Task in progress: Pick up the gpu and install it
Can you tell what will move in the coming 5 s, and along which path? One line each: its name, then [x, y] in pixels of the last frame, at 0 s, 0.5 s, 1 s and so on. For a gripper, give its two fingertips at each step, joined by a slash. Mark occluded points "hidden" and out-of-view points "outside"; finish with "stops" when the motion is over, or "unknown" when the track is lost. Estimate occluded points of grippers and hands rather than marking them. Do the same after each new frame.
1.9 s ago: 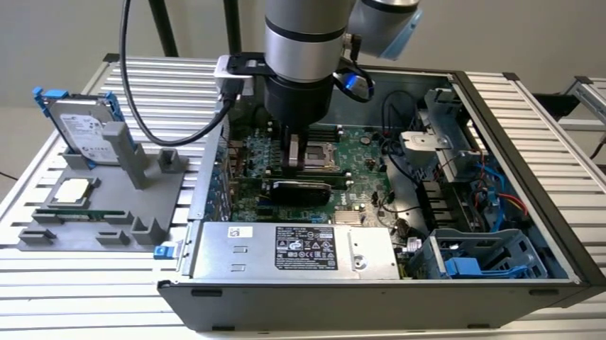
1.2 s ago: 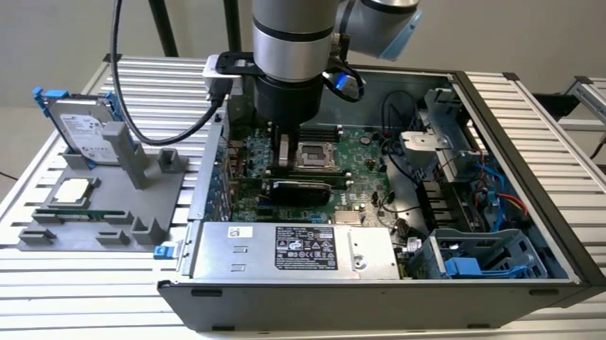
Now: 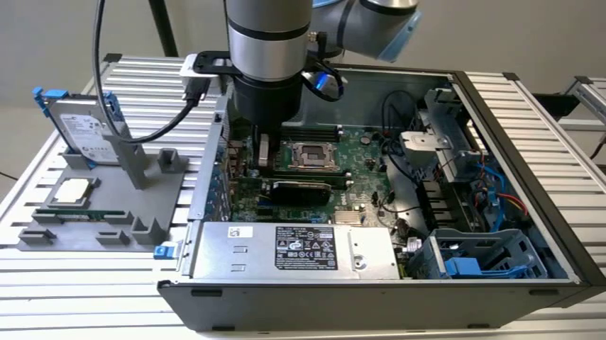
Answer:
gripper: [267, 174]/[267, 174] [263, 174]/[263, 174] [263, 174]/[263, 174] [262, 173]/[262, 173] [261, 171]/[261, 171] [258, 171]/[258, 171] [255, 171]/[255, 171] [252, 171]/[252, 171] stops

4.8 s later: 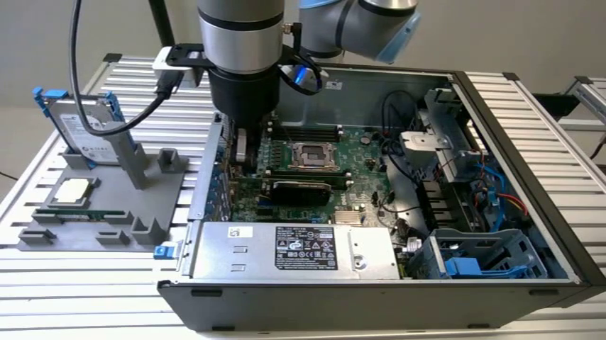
gripper: [250, 171]/[250, 171] [247, 171]/[247, 171] [242, 170]/[242, 170] [241, 169]/[241, 169] [239, 167]/[239, 167] [236, 166]/[236, 166] [234, 165]/[234, 165] [233, 166]/[233, 166] [234, 166]/[234, 166] [241, 166]/[241, 166] [245, 166]/[245, 166]

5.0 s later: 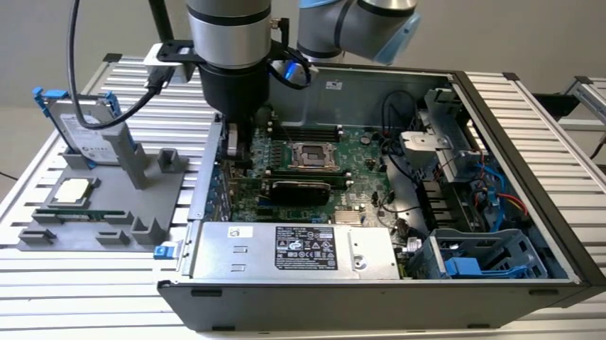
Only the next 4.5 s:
gripper: [245, 166]/[245, 166] [251, 167]/[251, 167] [258, 167]/[258, 167] [265, 167]/[265, 167] [272, 167]/[272, 167] [277, 167]/[277, 167] [283, 167]/[283, 167] [290, 167]/[290, 167] [297, 167]/[297, 167] [302, 167]/[302, 167]

